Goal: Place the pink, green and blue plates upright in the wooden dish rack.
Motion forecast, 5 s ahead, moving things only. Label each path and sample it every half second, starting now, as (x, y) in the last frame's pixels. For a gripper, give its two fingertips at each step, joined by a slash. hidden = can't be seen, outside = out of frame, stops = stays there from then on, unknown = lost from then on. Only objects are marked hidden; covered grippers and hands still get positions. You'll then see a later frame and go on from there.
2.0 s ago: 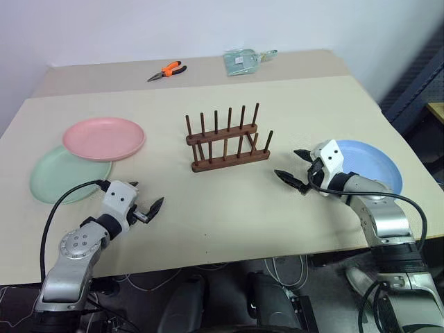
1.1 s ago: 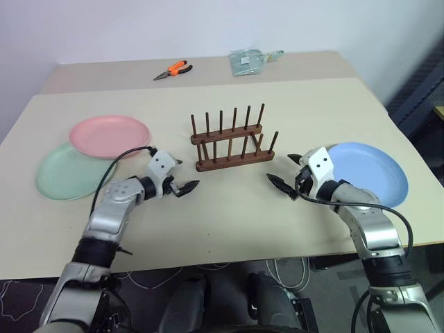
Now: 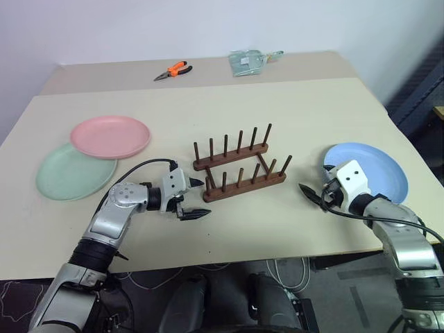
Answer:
wooden dish rack: (239, 168) (239, 168) (235, 151) (229, 146) (234, 145) stops
pink plate: (110, 137) (110, 138) (109, 139) (103, 142) (109, 139) (110, 137) (114, 135) (117, 132) (123, 123) (129, 112) (154, 90)
green plate: (77, 170) (76, 171) (76, 172) (70, 176) (75, 172) (76, 170) (74, 170) (77, 167) (75, 169) stops
blue plate: (366, 176) (364, 175) (363, 174) (357, 172) (364, 176) stops
left gripper: (205, 183)/(212, 211) (201, 214)/(202, 219) (208, 181)/(210, 184) (186, 171)/(193, 176) (67, 123)/(92, 112) (79, 155)/(96, 156) (86, 152)/(92, 154) (86, 126)/(91, 121) (98, 129)/(102, 125) (100, 129)/(103, 127) (107, 107)/(113, 103)
right gripper: (298, 183)/(323, 166) (278, 199)/(280, 196) (264, 171)/(267, 168) (253, 179)/(263, 166) (237, 191)/(250, 169) (234, 187)/(249, 166) (237, 188)/(252, 166) (237, 189)/(250, 168) (237, 188)/(252, 167) (238, 187)/(253, 165) (237, 168)/(252, 141)

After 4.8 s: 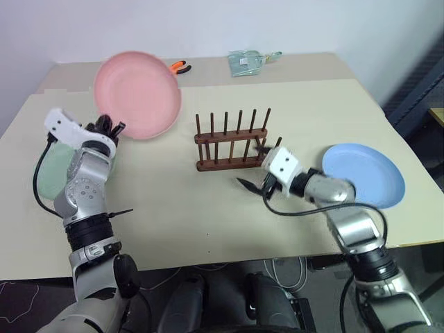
pink plate: (137, 95) (180, 84) (222, 72) (270, 60) (267, 79) (266, 94) (267, 106) (268, 117) stops
green plate: (75, 170) (74, 170) (73, 170) (67, 174) (69, 173) (69, 173) (69, 172) (68, 172) (106, 144) (150, 111) (194, 78)
left gripper: (103, 117)/(107, 114) (111, 92)/(123, 86) (119, 67)/(139, 57) (109, 59)/(142, 60) (171, 133)/(192, 148) (158, 157)/(179, 170) (97, 149)/(124, 150) (35, 141)/(69, 130) (54, 129)/(74, 122) (99, 98)/(112, 93) (144, 67)/(150, 65)
right gripper: (236, 178)/(253, 146) (238, 154)/(250, 133) (240, 130)/(247, 120) (247, 103)/(250, 100) (260, 92)/(269, 90) (257, 96)/(270, 83) (243, 109)/(259, 79) (228, 123)/(248, 74) (204, 143)/(213, 108) (200, 130)/(207, 113) (196, 117)/(201, 117)

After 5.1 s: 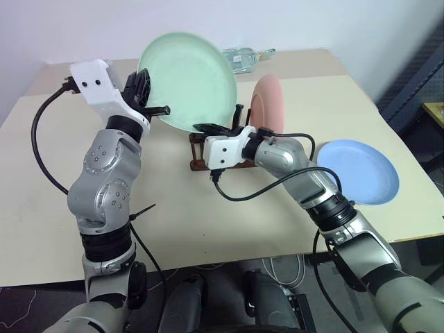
green plate: (187, 83) (208, 65) (228, 80) (233, 111) (233, 118) stops
blue plate: (358, 172) (358, 172) (357, 172) (357, 171) (359, 171) (361, 170) (363, 169) (279, 64) (216, 49) (199, 80) (200, 90)
left gripper: (141, 70)/(146, 69) (44, 71)/(72, 62) (129, 137)/(155, 143) (165, 157)/(188, 169) (173, 157)/(195, 170) (181, 157)/(202, 171) (189, 156)/(209, 171) (160, 150)/(182, 162) (140, 151)/(165, 160) (139, 154)/(164, 163) (143, 156)/(166, 165)
right gripper: (193, 126)/(197, 124) (203, 108)/(211, 104) (220, 98)/(232, 95) (221, 106)/(241, 101) (246, 118)/(264, 110) (289, 141)/(301, 135) (332, 164)/(339, 160) (279, 51)/(288, 50) (218, 21)/(226, 21) (192, 45)/(198, 45) (194, 53)/(200, 53)

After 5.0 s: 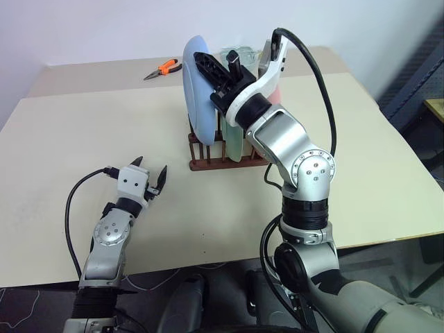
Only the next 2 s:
blue plate: (200, 90) (197, 87) (197, 113) (201, 120) (200, 121)
left gripper: (143, 156)/(166, 165) (144, 156)/(168, 165) (145, 157)/(168, 166) (149, 162)/(172, 172) (151, 167)/(173, 176)
right gripper: (194, 53)/(200, 53) (191, 49)/(198, 49) (184, 54)/(191, 51) (248, 39)/(275, 22) (301, 139)/(325, 124)

